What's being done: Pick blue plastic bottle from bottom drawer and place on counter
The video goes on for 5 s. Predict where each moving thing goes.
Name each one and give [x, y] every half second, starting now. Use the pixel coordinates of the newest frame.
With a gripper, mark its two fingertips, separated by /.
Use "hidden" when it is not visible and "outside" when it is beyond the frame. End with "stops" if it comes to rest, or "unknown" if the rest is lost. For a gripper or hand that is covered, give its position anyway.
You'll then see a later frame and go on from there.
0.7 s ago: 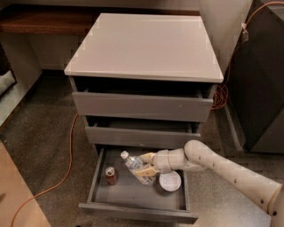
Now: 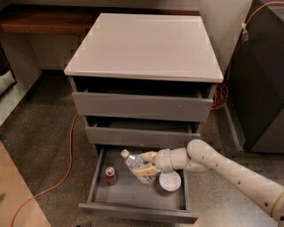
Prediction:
clear plastic bottle with blue label: [139, 168] [140, 162] [141, 156] [142, 148] [142, 137] [142, 122] [140, 111] [139, 101] [138, 85] [139, 66] [140, 50]
robot gripper: [134, 172]/[138, 156] [136, 166]/[139, 149] [138, 161]/[141, 142] [139, 153]/[142, 134] [140, 143]/[143, 121] [140, 129]/[143, 106] [140, 119]/[143, 95] [138, 110]/[142, 86] [135, 93]/[142, 70] [135, 73]/[144, 54] [135, 55]/[145, 38]

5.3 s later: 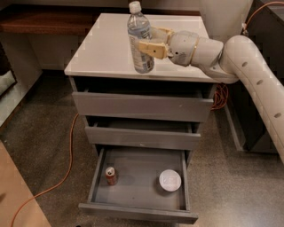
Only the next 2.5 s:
clear plastic bottle with blue label: [141, 40] [142, 33] [142, 33] [142, 37] [142, 39] [141, 42]
robot gripper: [135, 44]/[146, 29] [136, 36]/[148, 23] [136, 35]/[148, 24] [136, 39]/[148, 27] [135, 41]/[148, 30] [135, 44]/[147, 33]

